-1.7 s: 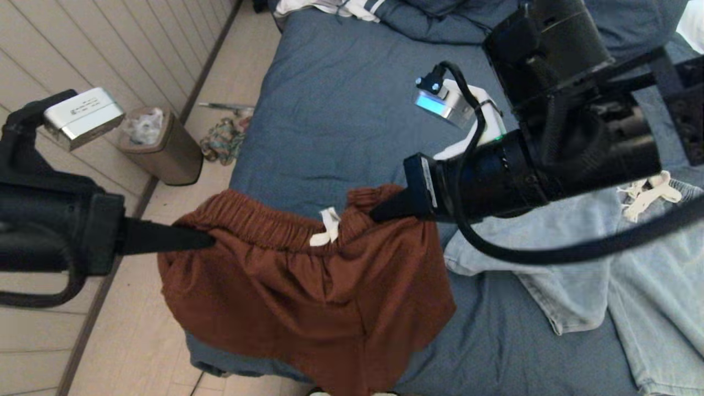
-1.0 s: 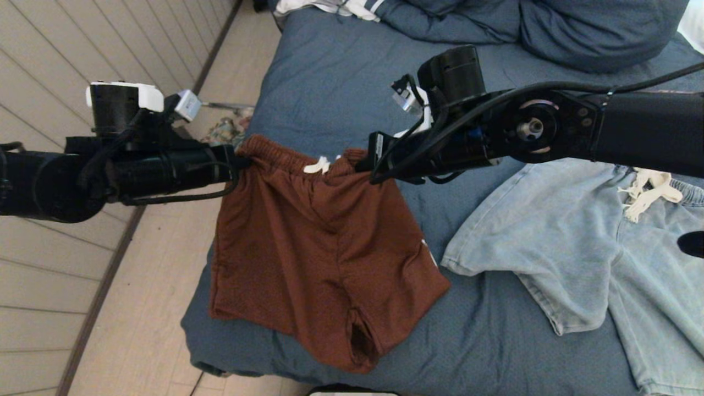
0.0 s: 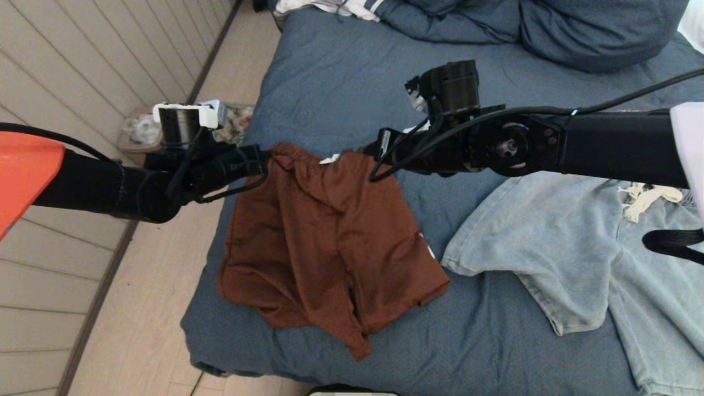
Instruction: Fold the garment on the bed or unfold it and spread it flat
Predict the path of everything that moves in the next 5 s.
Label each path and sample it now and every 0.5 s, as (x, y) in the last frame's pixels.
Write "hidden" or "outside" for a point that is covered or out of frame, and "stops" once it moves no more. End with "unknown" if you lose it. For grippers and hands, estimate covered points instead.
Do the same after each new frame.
robot's left gripper: (248, 158) (224, 159) (243, 266) (258, 283) (264, 268) (263, 251) (266, 258) (302, 345) (328, 359) (309, 315) (302, 249)
robot's right gripper: (387, 154) (395, 147) (383, 204) (387, 249) (387, 267) (385, 276) (384, 277) (382, 262) (384, 244) (386, 238) (381, 244)

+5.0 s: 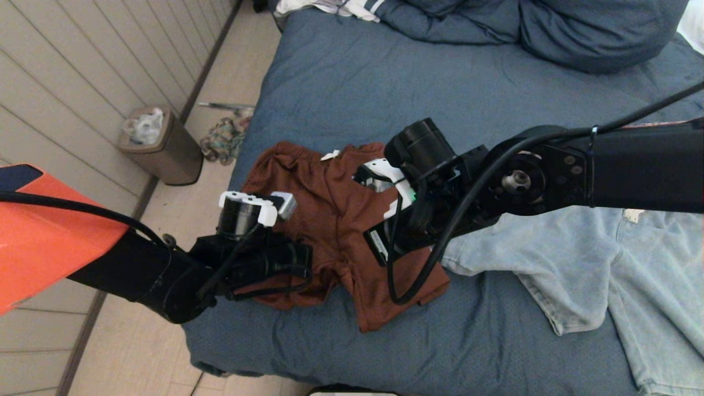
robot's left gripper: (302, 249) (302, 236) (290, 215) (290, 208) (273, 275) (296, 304) (293, 292) (294, 269) (295, 278) (289, 290) (274, 329)
robot's right gripper: (381, 244) (377, 247) (362, 254) (361, 254) (361, 250) (363, 245) (363, 245) (362, 247) (363, 246) (365, 240) (369, 233)

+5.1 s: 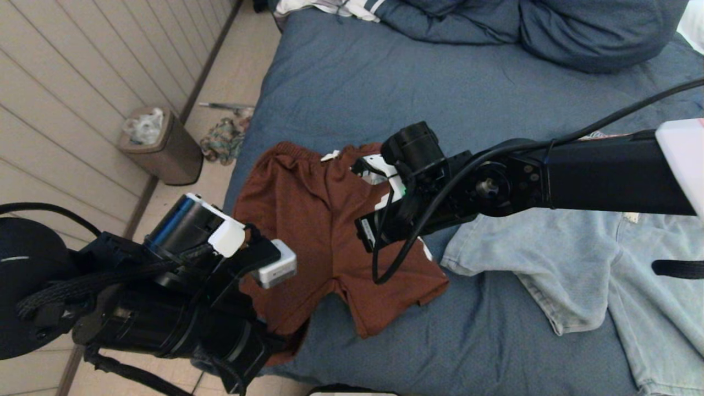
brown drawstring pants: (323, 244) (317, 255) (316, 266) (317, 274) stops
robot's left gripper: (269, 338) (258, 378) outside outside outside (300, 351) (314, 292) (337, 240) (377, 290) (372, 288) (349, 242)
robot's right gripper: (369, 233) (370, 233) (371, 232) (370, 232) (380, 221) (411, 212) (444, 252) (453, 263) (455, 272) stops

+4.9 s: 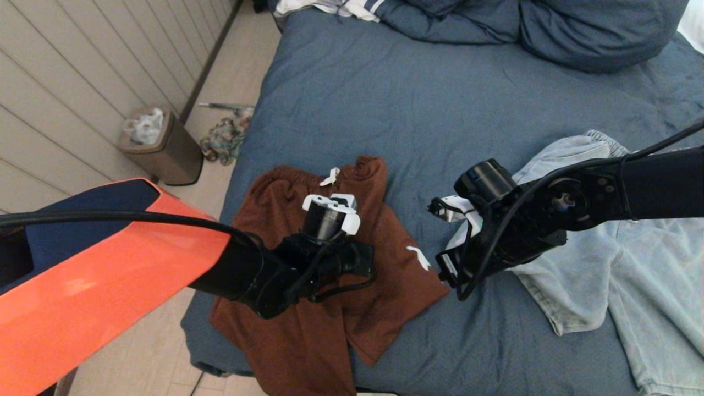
brown drawstring pants: (320, 276) (318, 276) (313, 275) (309, 274) (308, 274) (308, 274) (309, 274) (312, 274) (320, 280) (329, 283) (340, 292)
robot's left gripper: (354, 248) (341, 240) (311, 215) (306, 210) (313, 215) (314, 215) (314, 215) (314, 214) (314, 217) (322, 223) (328, 217)
robot's right gripper: (452, 274) (453, 274) (452, 282) (437, 287) (421, 286) (412, 285) (417, 279) (432, 290) (483, 326) (510, 344) (553, 377)

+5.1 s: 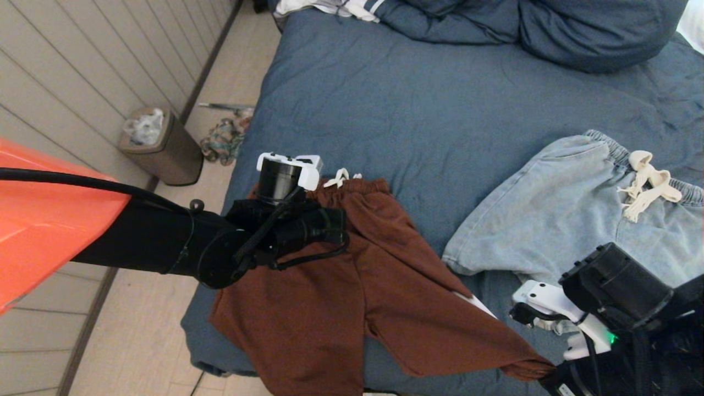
robot's left gripper: (328, 217) (328, 217) (329, 217) (328, 217) (313, 217) (146, 208) outside outside outside outside outside
robot's right gripper: (559, 381) outside outside outside (545, 338) (636, 315) outside outside outside outside outside

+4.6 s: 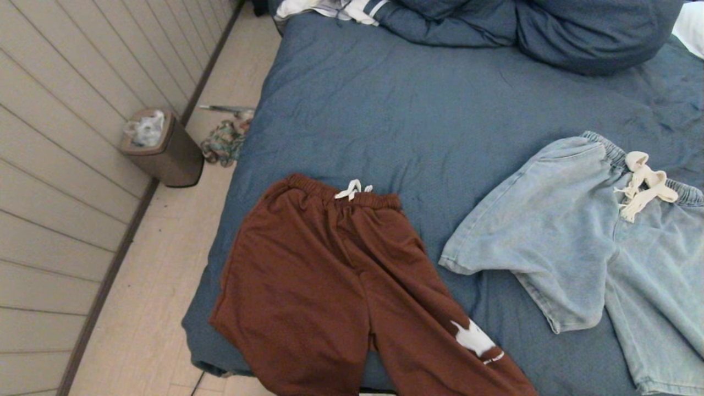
robot's right gripper: outside outside outside outside outside outside outside outside outside (623, 256) (499, 222)

